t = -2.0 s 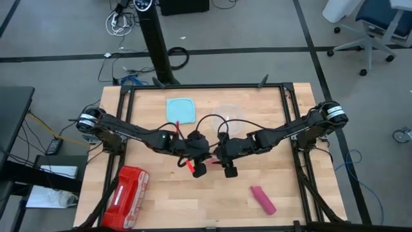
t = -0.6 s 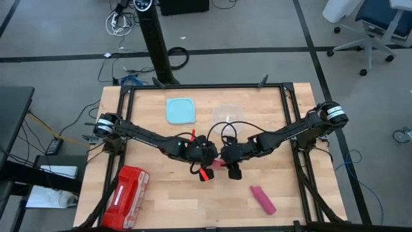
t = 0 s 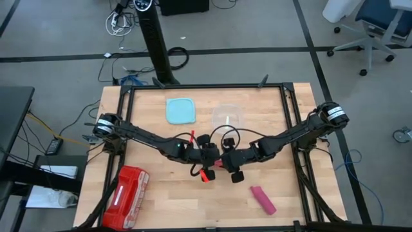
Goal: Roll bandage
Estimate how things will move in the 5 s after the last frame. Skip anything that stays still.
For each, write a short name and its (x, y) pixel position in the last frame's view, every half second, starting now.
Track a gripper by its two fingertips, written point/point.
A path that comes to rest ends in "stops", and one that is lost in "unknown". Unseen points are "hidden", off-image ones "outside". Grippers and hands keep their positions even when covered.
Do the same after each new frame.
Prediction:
robot's right gripper: (219, 165)/(218, 158) (223, 165)/(221, 159) (224, 164)/(222, 158) (226, 170)/(223, 164) (225, 170)/(221, 166) (224, 173)/(220, 168) (222, 168)/(218, 162) (224, 165)/(221, 159) (225, 161)/(222, 156) (229, 156)/(227, 150) (227, 159)/(225, 152)

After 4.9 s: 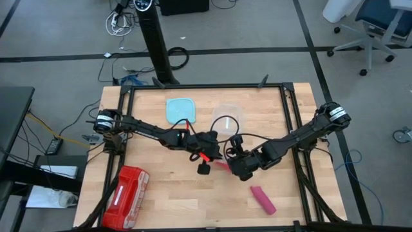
pink bandage roll: (263, 200) (263, 200) (263, 200) (263, 200) (263, 200) (263, 200) (263, 200) (263, 200) (264, 200) (265, 196) (258, 185)
robot's right gripper: (229, 159)/(227, 153) (223, 160)/(222, 153) (225, 163)/(224, 156) (249, 178)/(249, 171) (261, 196)/(264, 191) (264, 204)/(268, 199) (264, 204)/(268, 198) (262, 207)/(269, 198) (265, 207)/(271, 199) (268, 203)/(272, 196) (265, 179)/(270, 173)

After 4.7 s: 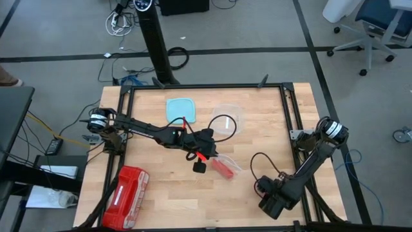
red bandage roll: (223, 169) (223, 169) (223, 169) (223, 169) (222, 169) (222, 169) (222, 169) (224, 167) (226, 163) (227, 158) (228, 157)
pink bandage roll: (265, 193) (253, 179) (240, 164) (230, 153) (226, 154) (224, 157) (223, 159) (223, 159) (225, 156) (226, 153) (228, 153)
robot's right gripper: (270, 196)/(274, 189) (255, 165)/(259, 159) (235, 151)/(240, 144) (227, 155)/(231, 147) (222, 158)/(226, 150) (220, 160)/(224, 153) (219, 163)/(223, 156) (219, 162)/(222, 154) (222, 157)/(225, 150) (222, 153)/(225, 146) (224, 154)/(228, 147)

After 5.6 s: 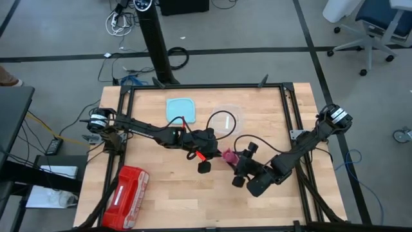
red bandage roll: (230, 160) (230, 159) (229, 158) (228, 160) (227, 160) (225, 162) (224, 162) stops
robot's right gripper: (227, 162)/(231, 152) (230, 159)/(234, 150) (231, 160)/(234, 151) (231, 163)/(232, 154) (234, 162)/(235, 153) (236, 159)/(237, 150) (238, 160)/(239, 152) (237, 164)/(236, 153) (241, 162)/(241, 149) (248, 160)/(250, 149) (240, 159)/(241, 149)

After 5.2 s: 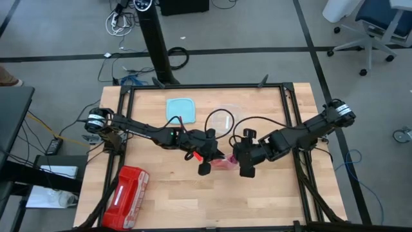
clear plastic zip bag: (226, 162) (222, 160) (221, 156) (224, 157) (227, 165) (225, 160) (225, 162) (226, 167) (228, 173) (229, 173) (230, 169)
red bandage roll: (221, 164) (220, 161) (220, 156) (224, 157) (225, 171) (223, 162) (222, 165) (224, 173) (225, 181) (226, 181) (227, 175)
pink bandage roll: (234, 160) (231, 159) hidden hidden (234, 163) (234, 159) hidden hidden (238, 175) (238, 172) (238, 167)
robot's right gripper: (236, 159)/(236, 149) (224, 159)/(224, 148) (226, 161)/(226, 150) (228, 154)/(228, 144) (237, 153)/(237, 143) (236, 158)/(236, 148) (222, 161)/(221, 152) (221, 152)/(221, 143) (231, 146)/(233, 137) (250, 159)/(251, 149) (253, 168)/(254, 158)

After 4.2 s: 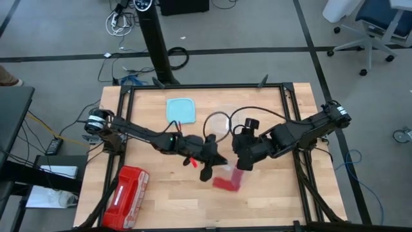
clear plastic zip bag: (229, 176) (229, 171) (230, 167) (230, 163) (231, 164) (231, 164) (226, 161) (223, 158) stops
red bandage roll: (225, 184) (226, 178) (227, 172) (227, 166) (229, 167) (229, 167) (226, 165) (223, 162) (223, 160) stops
pink bandage roll: (238, 175) (238, 170) (239, 165) (238, 161) (237, 162) (233, 162) (227, 158) (223, 156) stops
robot's left gripper: (227, 162)/(227, 163) (228, 162)/(228, 163) (229, 162)/(229, 163) (228, 162)/(228, 163) (229, 156)/(228, 165) (230, 148)/(231, 158) (228, 144)/(229, 154) (217, 146)/(218, 155) (212, 151)/(212, 160) (222, 145)/(222, 155) (218, 153)/(219, 163)
robot's right gripper: (235, 147)/(236, 137) (254, 164)/(255, 154) (249, 169)/(250, 159) (251, 162)/(251, 161) (253, 161)/(253, 161) (248, 160)/(248, 160) (239, 154)/(239, 154) (235, 150)/(235, 150) stops

